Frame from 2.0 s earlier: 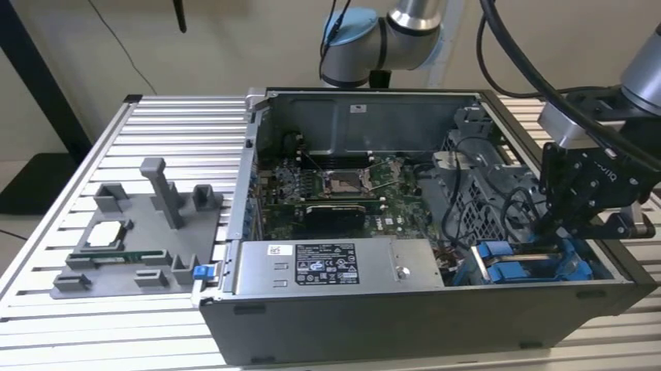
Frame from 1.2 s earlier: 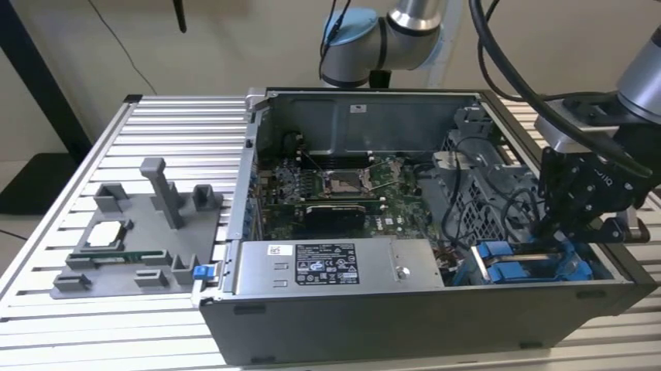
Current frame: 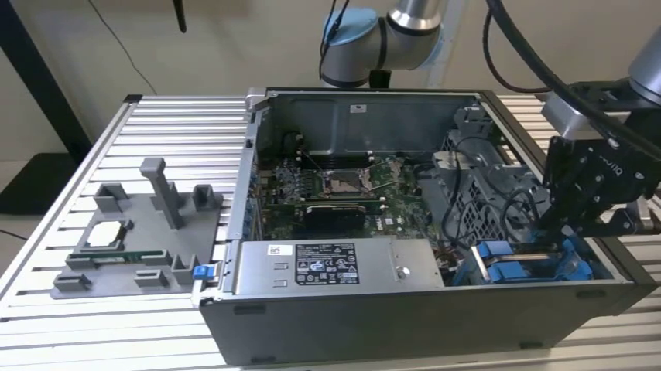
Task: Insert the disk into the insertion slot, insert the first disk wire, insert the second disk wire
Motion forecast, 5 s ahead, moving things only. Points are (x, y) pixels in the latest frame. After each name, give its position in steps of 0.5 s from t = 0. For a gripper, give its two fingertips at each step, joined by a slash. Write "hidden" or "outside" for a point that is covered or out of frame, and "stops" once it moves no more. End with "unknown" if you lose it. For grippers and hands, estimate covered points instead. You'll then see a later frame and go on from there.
gripper: (537, 199)/(579, 260) (543, 189)/(588, 251) (544, 187)/(590, 249) (545, 187)/(590, 248) (545, 187)/(590, 248) (546, 187)/(592, 248) (555, 186)/(602, 247) (560, 181)/(609, 242) (567, 178)/(616, 240) (573, 180)/(623, 242) (576, 181)/(625, 242)

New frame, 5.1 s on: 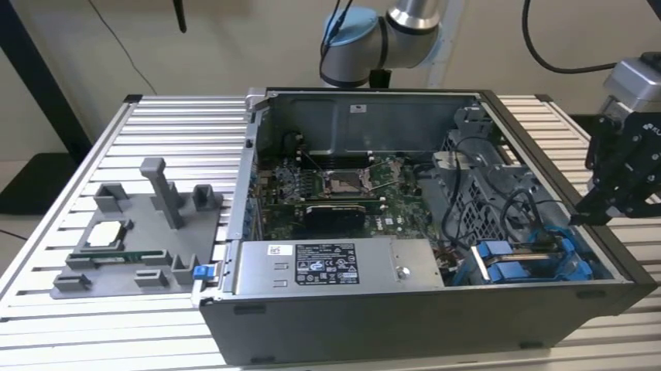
gripper: (576, 181)/(625, 242) (574, 182)/(622, 243) (573, 184)/(620, 247) (572, 185)/(618, 248) (570, 183)/(612, 246) (572, 194)/(597, 234) (577, 216)/(577, 216) (577, 216)/(577, 216) (578, 214)/(578, 214) (570, 177)/(609, 241) (575, 183)/(615, 249)

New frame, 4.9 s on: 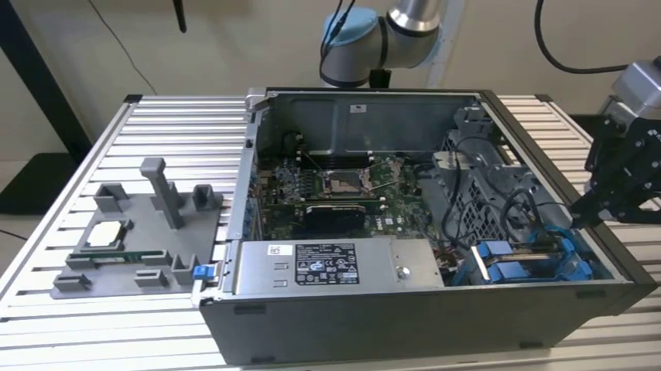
thin black disk cable: (534, 206) (535, 208) (534, 208) (534, 207) (534, 206) (534, 206) (533, 205) (532, 203) (528, 201) (524, 199) (520, 197)
gripper: (573, 181)/(614, 247) (575, 187)/(615, 254) (571, 189)/(610, 255) (569, 187)/(606, 253) (571, 183)/(607, 249) (571, 182)/(608, 248) (571, 180)/(605, 246) (577, 215)/(577, 215) (577, 215)/(577, 215) (573, 209)/(573, 209) (562, 206)/(562, 206)

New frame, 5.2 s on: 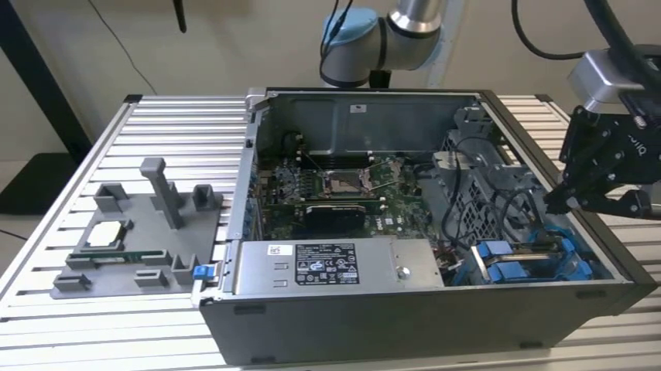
thin black disk cable: (518, 196) (508, 194) (502, 194) (499, 197) (498, 199) (498, 200) stops
gripper: (555, 206)/(555, 206) (537, 207)/(537, 207) (522, 208)/(522, 208) (521, 216)/(521, 216) (521, 221)/(521, 221) (521, 223)/(521, 223) (521, 223)/(521, 223) (520, 225)/(520, 225) (520, 227)/(520, 227) stops

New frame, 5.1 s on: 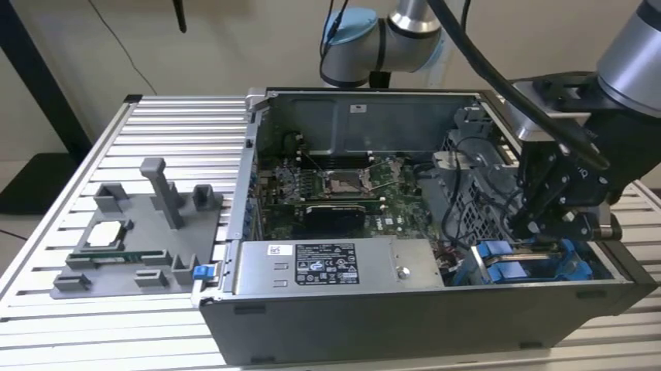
gripper: (519, 232)/(519, 232) (522, 234)/(522, 234) (526, 235)/(526, 235) (528, 236)/(528, 236) (529, 236)/(529, 236) (530, 237)/(530, 237) (530, 237)/(530, 237) (530, 238)/(530, 238) (529, 240)/(529, 240) (519, 201)/(555, 267) (527, 188)/(566, 254)

